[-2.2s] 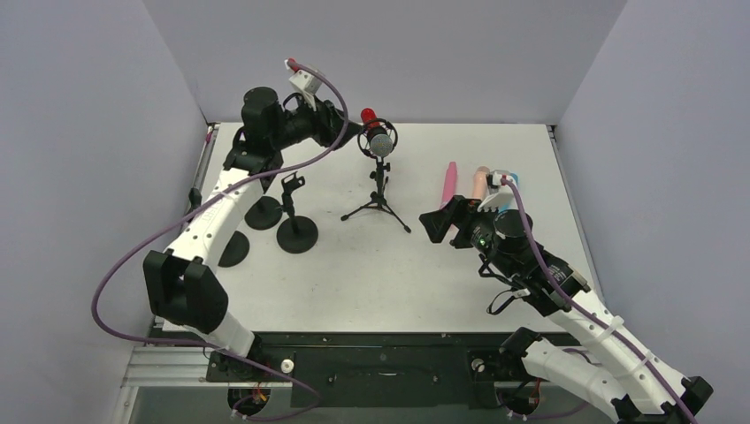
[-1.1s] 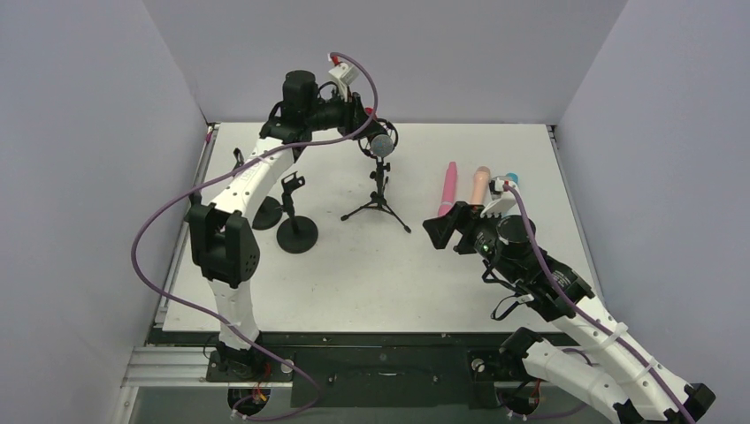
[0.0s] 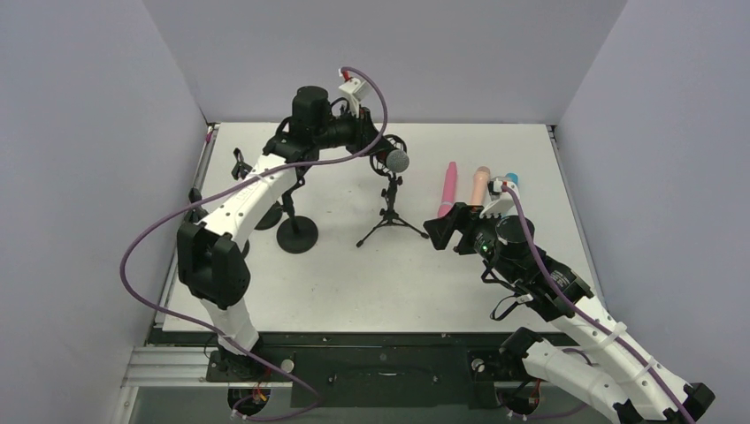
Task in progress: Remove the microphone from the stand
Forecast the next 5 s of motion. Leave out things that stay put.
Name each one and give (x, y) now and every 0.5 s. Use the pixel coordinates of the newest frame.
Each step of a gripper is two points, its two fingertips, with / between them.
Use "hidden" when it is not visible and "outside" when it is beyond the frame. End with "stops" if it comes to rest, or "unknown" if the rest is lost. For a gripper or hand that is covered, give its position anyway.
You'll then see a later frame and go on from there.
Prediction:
red glitter microphone: (386, 149) (379, 177) (378, 196) (379, 201) (376, 199) (375, 197) (373, 196) (372, 198) (374, 205) (384, 216) (395, 222)
black tripod stand with shock mount: (390, 192) (381, 220) (384, 239) (386, 244) stops
robot's left gripper: (390, 143)/(391, 143) (386, 168)/(387, 168) (387, 194)/(388, 195) (390, 195)/(391, 197) (386, 196)/(388, 197) (385, 197)/(386, 198) (383, 199)/(384, 200) (378, 199)/(379, 200) stops
robot's right gripper: (427, 223)/(452, 223) (426, 223)/(451, 223) (416, 218)/(444, 215) (406, 218)/(434, 213) (384, 224)/(413, 216) (379, 225)/(402, 218) (379, 224)/(396, 219) (378, 225)/(395, 220) (383, 227)/(400, 222) (397, 235)/(413, 229) (410, 239)/(426, 232)

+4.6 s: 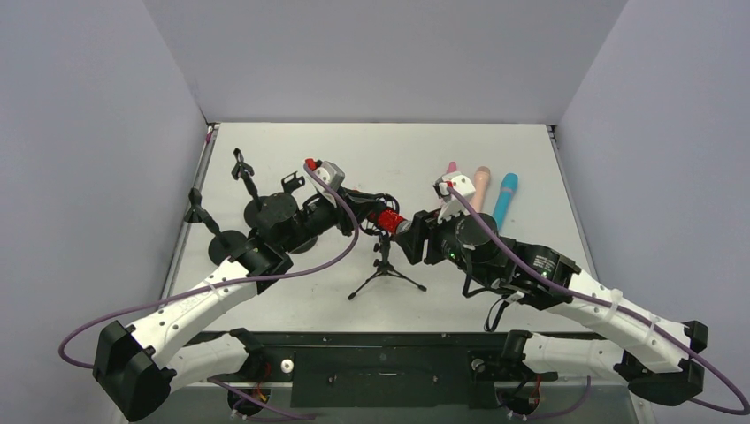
red glitter microphone: (386, 218) (396, 222) (402, 221) (409, 220) (419, 220) (445, 231) (441, 234) (436, 237) (434, 238) (438, 235) (446, 218)
robot's left gripper: (376, 198)/(377, 200) (377, 199)/(378, 200) (376, 198)/(378, 199) (374, 191)/(375, 192) (369, 186)/(371, 187) (367, 184)/(369, 185) (355, 176)/(380, 200) (356, 168)/(381, 197) (402, 183)/(411, 229) (437, 222)/(437, 259) (453, 231)/(454, 243)
robot's right gripper: (399, 236)/(415, 230) (412, 239)/(429, 232) (420, 239)/(436, 232) (428, 236)/(444, 229) (438, 231)/(454, 225) (459, 222)/(475, 217) (448, 227)/(465, 222) (447, 227)/(463, 222) (444, 229)/(460, 223) (447, 228)/(463, 221) (454, 218)/(479, 212)

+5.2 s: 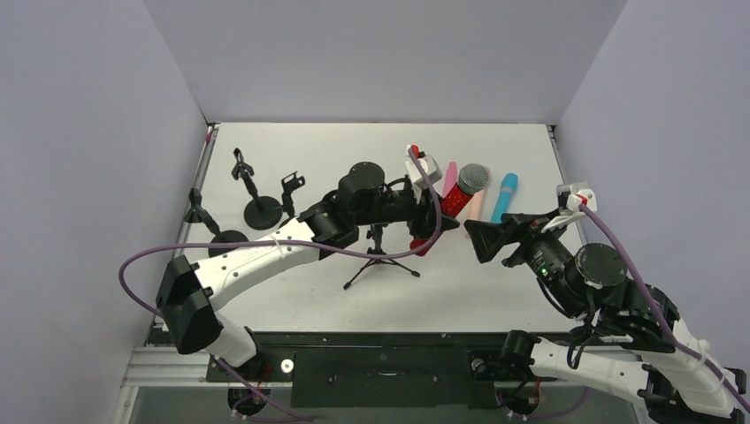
red glitter microphone: (450, 207) (445, 174) (452, 172) (467, 171) (499, 174) (548, 186) (541, 199) (533, 212) (529, 220) stops
robot's left gripper: (455, 211)/(459, 221) (452, 177)/(460, 181) (458, 178)/(465, 182) (454, 176)/(470, 184) (414, 153)/(441, 167) (374, 182)/(399, 201) (357, 194)/(380, 217) (357, 197)/(381, 221) (359, 198)/(382, 222) stops
robot's right gripper: (463, 221)/(493, 215) (427, 235)/(454, 228) (425, 217)/(444, 216) (431, 217)/(441, 217) (473, 211)/(484, 214) (513, 228)/(523, 234) (513, 246)/(522, 251) (513, 242)/(521, 247) (512, 241)/(522, 247) stops

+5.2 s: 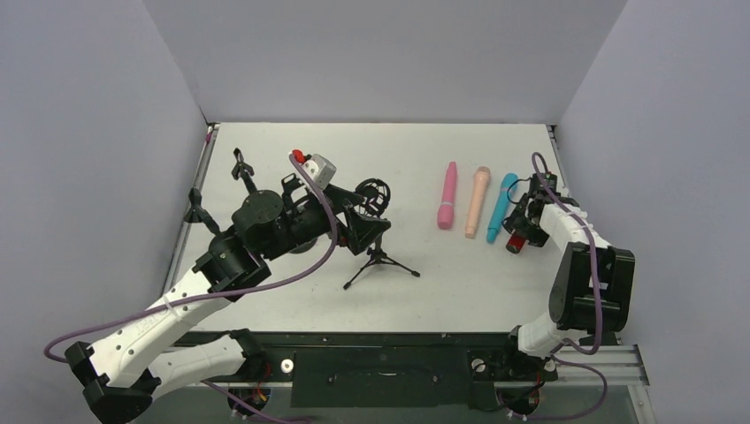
black tripod stand with shock mount: (376, 234) (376, 234) (376, 234) (373, 223) (367, 204) (332, 143) (295, 138) (285, 139) stops
robot's left gripper: (366, 200)/(390, 222) (346, 177)/(375, 193) (354, 176)/(374, 187) (370, 184)/(370, 184) (359, 158)/(360, 158) (317, 97)/(318, 97) (275, 96)/(276, 95) (265, 95)/(266, 94) (246, 90)/(280, 80) (239, 77)/(276, 67) (323, 125)/(359, 129)
robot's right gripper: (512, 233)/(526, 242) (521, 226)/(538, 238) (495, 219)/(517, 228) (481, 214)/(502, 222) (478, 213)/(500, 221) (468, 212)/(490, 219) (460, 215)/(481, 221) (457, 216)/(479, 222) stops

